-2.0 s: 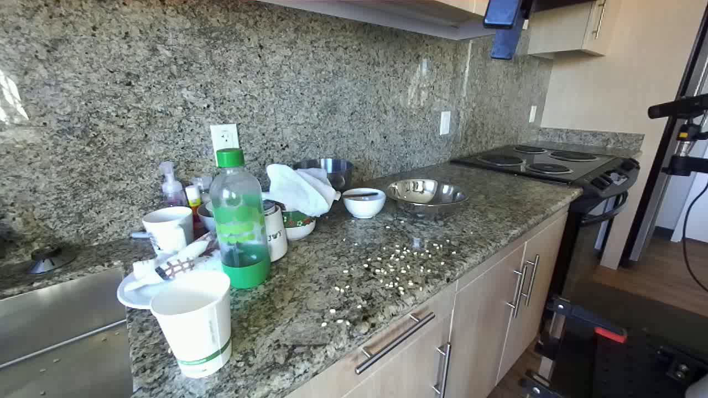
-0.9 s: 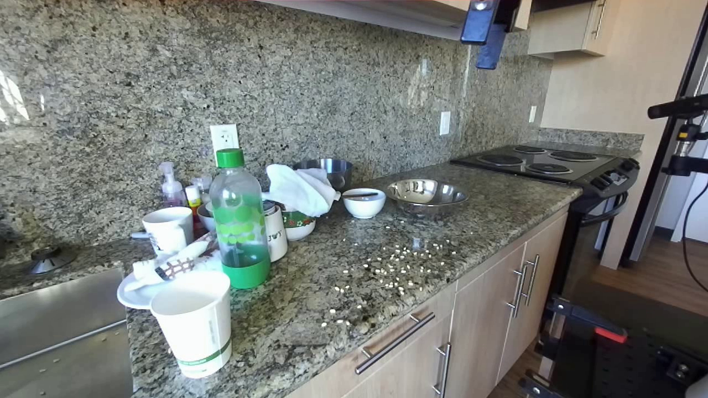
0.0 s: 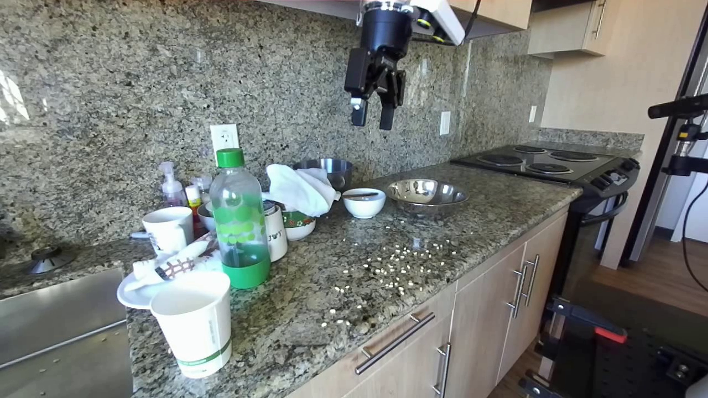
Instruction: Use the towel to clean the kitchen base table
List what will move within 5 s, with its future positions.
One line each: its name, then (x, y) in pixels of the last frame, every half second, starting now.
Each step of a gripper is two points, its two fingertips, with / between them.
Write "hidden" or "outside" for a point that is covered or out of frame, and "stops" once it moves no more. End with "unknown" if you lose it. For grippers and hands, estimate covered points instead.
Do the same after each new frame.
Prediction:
white towel with blue print: (302, 189) (302, 189) (302, 189) (302, 189) (302, 189) (302, 189) (302, 190) (303, 189) (332, 187) (370, 200) (385, 211)
gripper: (382, 130)/(358, 126) (360, 155)/(335, 156) (345, 171)/(319, 174) (330, 174)/(303, 178) (326, 179)/(298, 184) (320, 190)/(296, 196) (315, 194)/(307, 196) (309, 187)/(308, 187) (336, 166)/(335, 166) (388, 155)/(388, 155) (412, 159)/(411, 159)

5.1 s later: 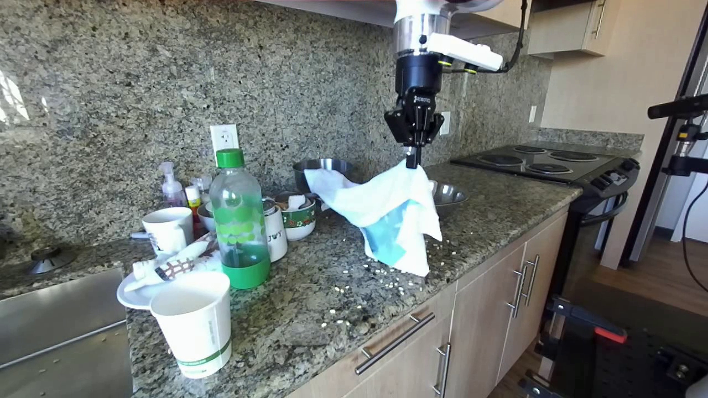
white towel with blue print: (387, 213) (383, 223) (379, 232) (389, 236) (396, 232) (383, 230) (374, 247) (365, 265) (358, 278) (367, 252) (383, 238)
gripper: (412, 168)/(412, 168) (411, 208)/(411, 208) (417, 239)/(417, 239) (453, 260)/(453, 261) (465, 251)/(465, 251) (411, 236)/(411, 236) (335, 248)/(335, 248) (312, 282)/(311, 282) (318, 303)/(317, 304) (360, 270)/(360, 270) (410, 257)/(410, 257)

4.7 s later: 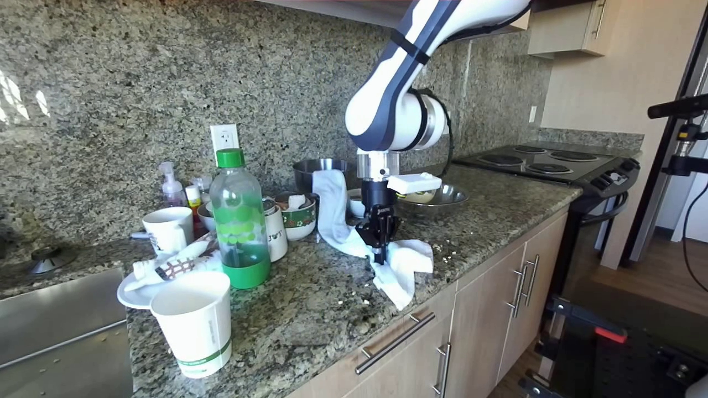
white towel with blue print: (370, 241) (389, 236) (399, 241) (357, 285) (359, 280) (367, 266) (391, 248) (412, 249) (405, 248) (391, 248) (381, 254)
small white crumbs: (399, 265) (406, 261) (406, 261) (405, 260) (406, 260) (409, 259) (417, 255) (422, 253) stops
gripper: (379, 263)/(378, 263) (425, 257)/(425, 257) (406, 268)/(406, 268) (313, 277)/(313, 278) (312, 302)/(312, 303) (374, 276)/(373, 277) (425, 262)/(425, 262) (470, 265)/(470, 265) (449, 260)/(448, 260) (370, 244)/(369, 244) (343, 226)/(342, 226)

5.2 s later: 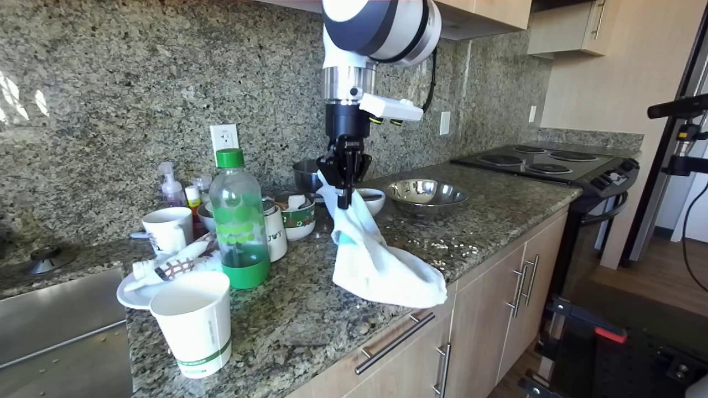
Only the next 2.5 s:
white towel with blue print: (377, 256) (368, 236) (344, 221) (335, 217) (332, 216) (337, 224)
gripper: (344, 208)/(344, 208) (338, 182)/(338, 182) (317, 172)/(316, 172) (308, 170)/(307, 170) (306, 169)/(302, 169) (311, 161)/(287, 160)

